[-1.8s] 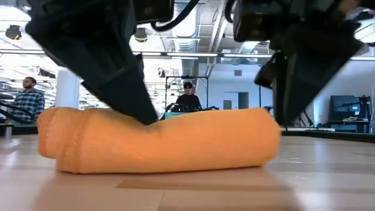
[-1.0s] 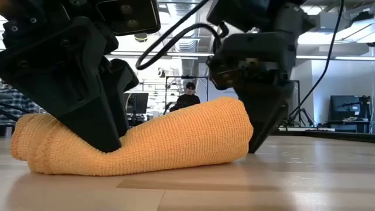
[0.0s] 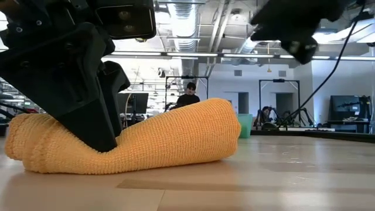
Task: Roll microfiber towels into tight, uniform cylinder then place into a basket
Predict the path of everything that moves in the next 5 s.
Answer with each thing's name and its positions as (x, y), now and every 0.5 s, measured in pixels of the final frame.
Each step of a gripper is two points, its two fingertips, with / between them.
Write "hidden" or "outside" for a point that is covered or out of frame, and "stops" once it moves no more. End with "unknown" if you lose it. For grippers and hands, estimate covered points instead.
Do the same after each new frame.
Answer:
orange microfiber towel: (125, 141) (133, 141) (142, 141) (148, 142) (152, 142) (155, 142) stops
robot's left gripper: (111, 158)/(97, 162) (128, 149)/(121, 155) (134, 149)/(128, 155) (141, 148)/(134, 155) (142, 147)/(136, 154) (137, 147)/(129, 157) (151, 109)/(145, 113) (173, 87)/(176, 88) (152, 128)/(157, 136) (139, 115)/(138, 121) (120, 104)/(119, 108)
robot's right gripper: (252, 26)/(252, 42) (196, 57)/(196, 68) (192, 97)/(192, 97) (203, 147)/(203, 148) (209, 156)/(209, 156) stops

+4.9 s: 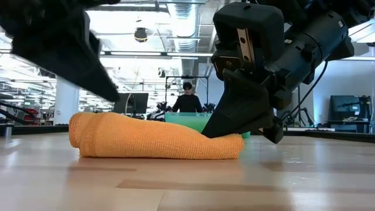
robot's left gripper: (122, 95)/(119, 96) (108, 150)/(105, 166) (115, 95)/(112, 102) (126, 113)/(131, 119) (112, 138)/(113, 144) (120, 77)/(124, 72) (125, 107)/(127, 102) (130, 98)/(128, 89) (133, 125)/(127, 124) (125, 151)/(122, 155) (121, 156)/(115, 162)
robot's right gripper: (207, 155)/(208, 156) (207, 155)/(208, 156) (206, 154)/(207, 155) (207, 154)/(207, 155) (206, 154)/(207, 155) (206, 154)/(207, 155) (205, 153)/(206, 154) (205, 153)/(205, 153) (204, 152)/(205, 152) (207, 154)/(208, 157) (211, 108)/(215, 123)

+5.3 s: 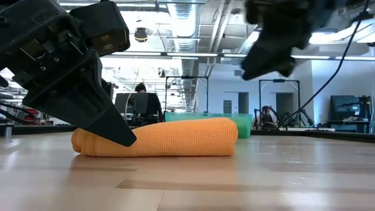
robot's right gripper: (239, 70)/(241, 81) (216, 85)/(217, 96) (177, 124)/(185, 137) (192, 162)/(198, 171) (201, 171)/(201, 171) (192, 141)/(196, 160) (242, 114)/(240, 126) (287, 148)/(274, 157) (273, 100)/(264, 135) (283, 61)/(278, 79) (254, 84)/(256, 112)

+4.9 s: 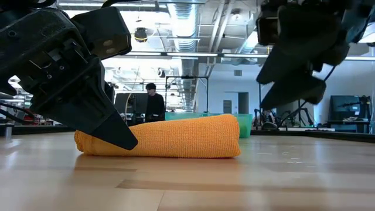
robot's left gripper: (121, 157)/(116, 164) (122, 157)/(116, 164) (122, 157)/(117, 163) (130, 152)/(130, 156) (140, 148)/(144, 150) (120, 58)/(119, 40) (111, 72)/(107, 51) (124, 84)/(108, 72) (132, 117)/(115, 125) (120, 140)/(107, 155) (118, 142)/(117, 143)
robot's right gripper: (260, 81)/(263, 108) (214, 108)/(221, 130) (219, 135)/(231, 152) (216, 146)/(231, 165) (227, 165)/(228, 166) (228, 165)/(229, 166) (227, 164)/(228, 165) (225, 163)/(226, 164) stops

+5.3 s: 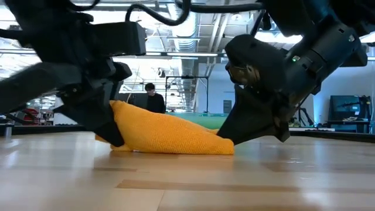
orange microfiber towel: (162, 131) (178, 118) (193, 105) (203, 96) (205, 93) (204, 98) (206, 108) (207, 118) hidden hidden hidden
robot's left gripper: (125, 142)/(124, 142) (147, 127)/(147, 128) (171, 109)/(171, 109) (188, 95)/(188, 95) (194, 88)/(195, 89) (189, 97)/(190, 97) (186, 111)/(186, 112) (184, 111)/(185, 113) (187, 100)/(189, 102) (186, 96)/(187, 98) (186, 77)/(187, 77)
robot's right gripper: (220, 155)/(220, 156) (219, 127)/(219, 127) (218, 98)/(218, 98) (220, 98)/(220, 98) (222, 98)/(222, 98) (219, 95)/(219, 95) (223, 114)/(224, 114) (225, 118)/(226, 118) (228, 120)/(229, 120) (228, 118)/(234, 118) (228, 84)/(233, 85)

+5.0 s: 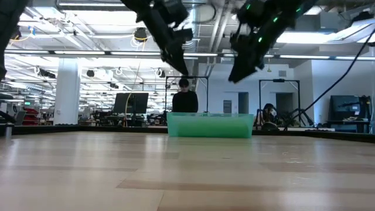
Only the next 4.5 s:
robot's left gripper: (186, 77)/(187, 77) (164, 55)/(164, 55) (115, 35)/(115, 35) (80, 23)/(80, 23) (74, 16)/(74, 16) (75, 26)/(75, 26) stops
robot's right gripper: (228, 84)/(233, 85) (247, 49)/(246, 56) (267, 17)/(258, 28) (284, 3)/(275, 16) (290, 36)/(278, 46) (301, 52)/(288, 65) (291, 69)/(284, 78) (290, 76)/(284, 83) stops

